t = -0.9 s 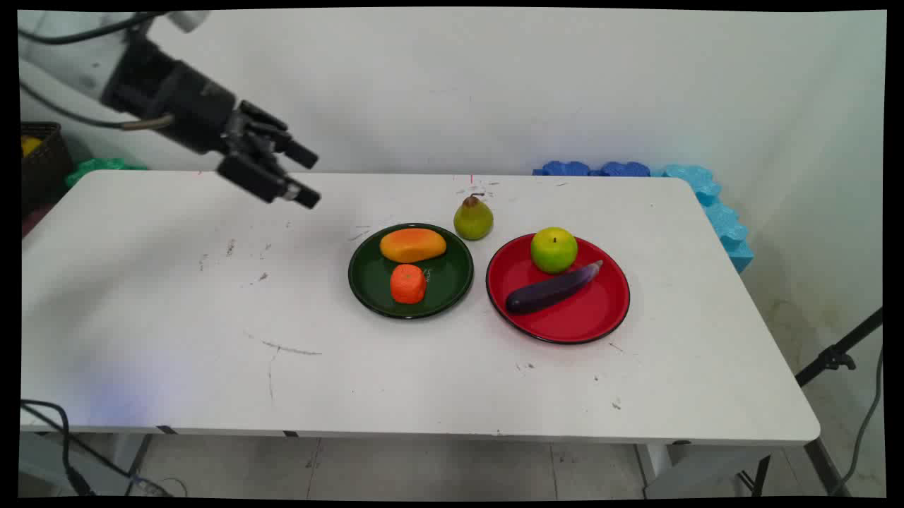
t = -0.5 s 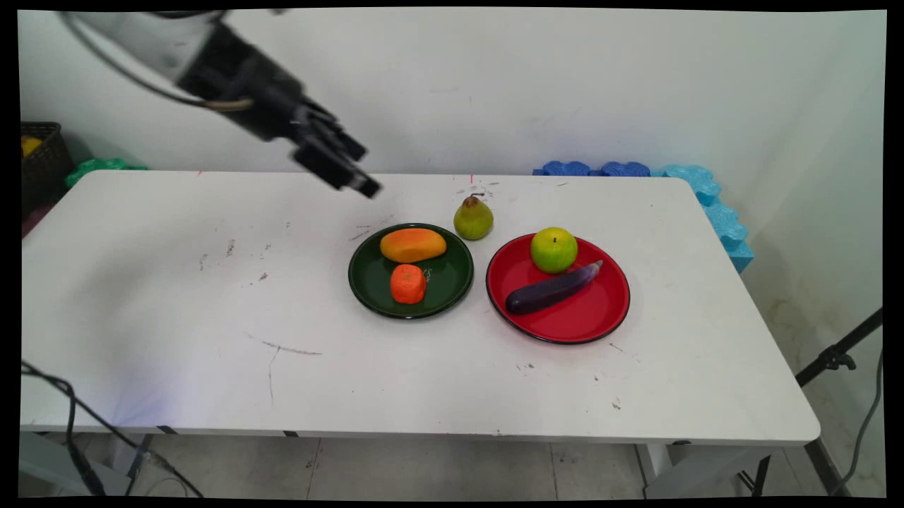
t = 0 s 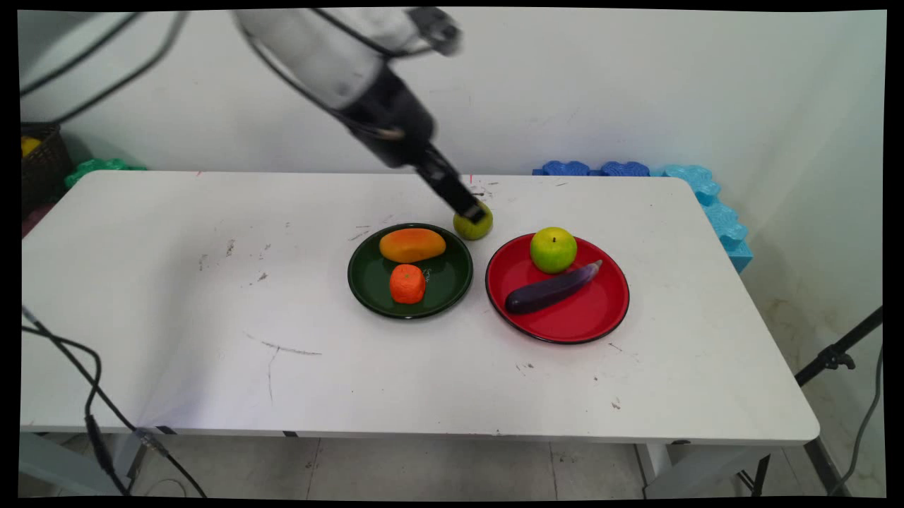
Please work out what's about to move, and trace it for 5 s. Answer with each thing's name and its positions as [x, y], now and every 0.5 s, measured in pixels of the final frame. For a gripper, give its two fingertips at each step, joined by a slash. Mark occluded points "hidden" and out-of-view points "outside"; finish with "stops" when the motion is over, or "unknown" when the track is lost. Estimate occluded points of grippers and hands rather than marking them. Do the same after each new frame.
purple eggplant: [552, 289] [552, 289] [552, 289] [552, 289] [555, 287] [568, 276] [577, 270] [531, 309] [494, 345] [484, 366] [481, 379]
black robot gripper: [479, 217]/[459, 182] [510, 250]/[499, 216] [536, 280]/[533, 248] [548, 295]/[544, 267] [552, 291]/[549, 274] [564, 280]/[561, 265] [555, 276]/[556, 260] [493, 315]/[505, 299] [449, 350]/[467, 335] [442, 370]/[459, 354] [437, 385]/[455, 369]

